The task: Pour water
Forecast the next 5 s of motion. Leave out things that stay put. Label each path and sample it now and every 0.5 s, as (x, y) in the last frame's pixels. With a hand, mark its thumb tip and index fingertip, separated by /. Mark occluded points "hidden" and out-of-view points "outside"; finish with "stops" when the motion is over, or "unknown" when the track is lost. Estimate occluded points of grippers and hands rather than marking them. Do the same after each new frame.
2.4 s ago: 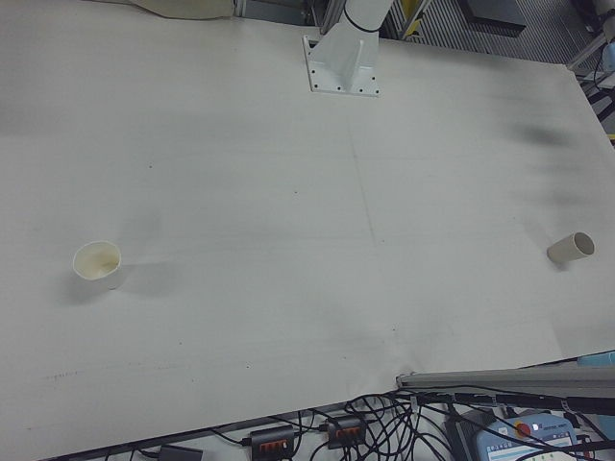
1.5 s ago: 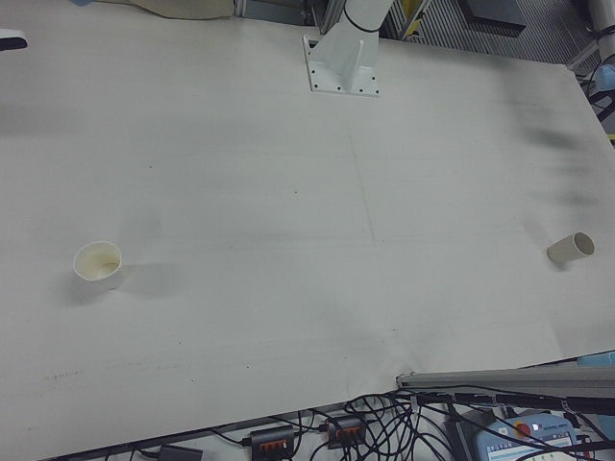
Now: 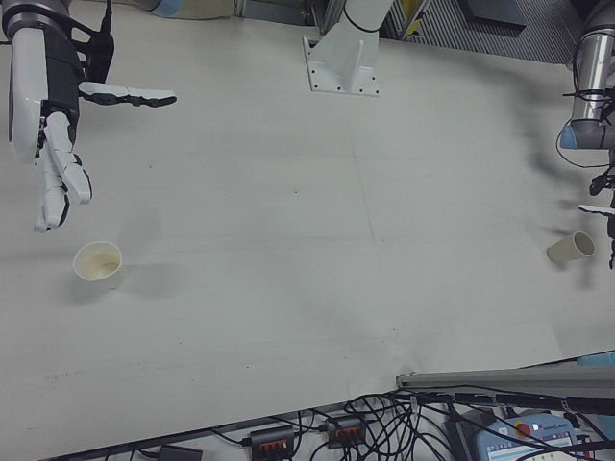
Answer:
tall beige cup: (571, 248) (571, 248) (570, 247) (567, 247) (565, 246) (564, 245) (566, 242) (571, 234) (576, 226) stops
left robot hand: (176, 98)/(86, 201) (175, 99)/(87, 201) (174, 99)/(86, 202) (172, 100)/(83, 203) (170, 101)/(79, 203) (169, 100)/(76, 202) (158, 110)/(65, 211) (128, 145)/(38, 239) (97, 179)/(11, 268) (95, 200)/(16, 287) (99, 219)/(29, 305)
right robot hand: (578, 206)/(613, 257) (566, 216)/(606, 266) (558, 222)/(595, 270) (553, 224)/(580, 267) (550, 226)/(567, 264) (551, 231)/(565, 260) (554, 232)/(565, 255) (559, 223)/(570, 248) (563, 214)/(576, 240) stops

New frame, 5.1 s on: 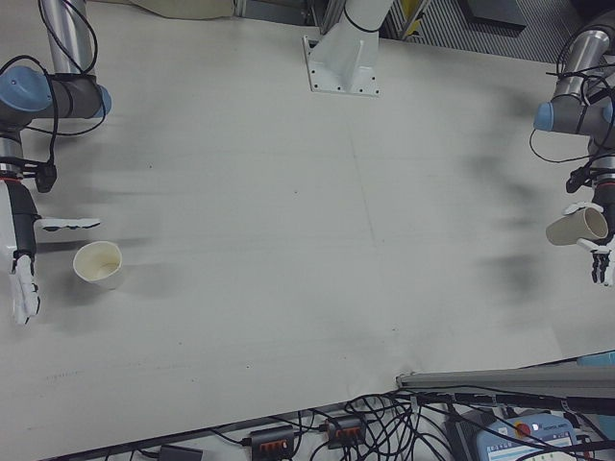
white paper cup: (99, 265) (106, 265) (113, 265) (119, 262) (130, 242) (151, 196) (204, 178) (283, 183) (313, 166) (293, 127) (274, 88)
tall beige cup: (577, 227) (577, 227) (577, 227) (577, 227) (552, 222) (484, 209) (428, 198) (384, 188) (377, 193) (408, 213) (439, 232)
left robot hand: (100, 223)/(32, 309) (122, 234)/(71, 313) (143, 245)/(111, 316) (137, 246)/(115, 301) (137, 228)/(125, 275) (150, 179)/(145, 231) (200, 162)/(199, 213) (279, 172)/(283, 216) (308, 158)/(315, 200) (287, 120)/(296, 165) (266, 82)/(277, 131)
right robot hand: (563, 213)/(577, 241) (563, 213)/(577, 241) (563, 213)/(577, 241) (563, 213)/(577, 241) (538, 208)/(550, 236) (469, 192)/(476, 222) (412, 180)/(416, 212) (366, 171)/(368, 206) (358, 176)/(360, 212) (387, 196)/(391, 230) (417, 215)/(423, 247)

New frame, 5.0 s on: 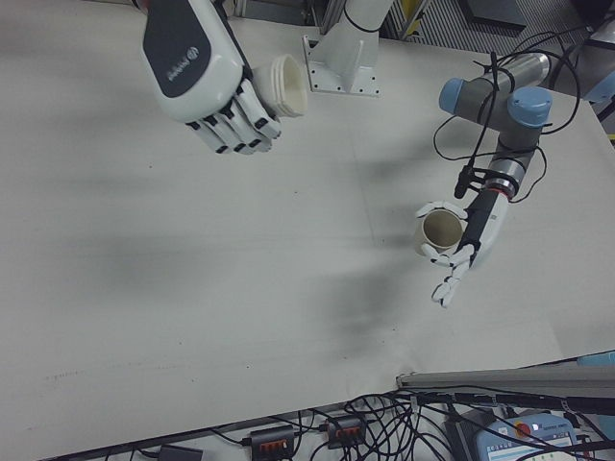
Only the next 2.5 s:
white paper cup: (274, 88) hidden hidden hidden hidden (7, 271)
tall beige cup: (439, 232) (501, 235) (562, 239) (591, 239) (588, 238) (585, 236)
left robot hand: (266, 82)/(277, 131) outside outside outside outside (34, 261)/(0, 300)
right robot hand: (417, 215)/(423, 247) (484, 221)/(493, 249) (551, 227)/(563, 251) (581, 229)/(595, 252) (575, 229)/(589, 250) (571, 229)/(585, 249)

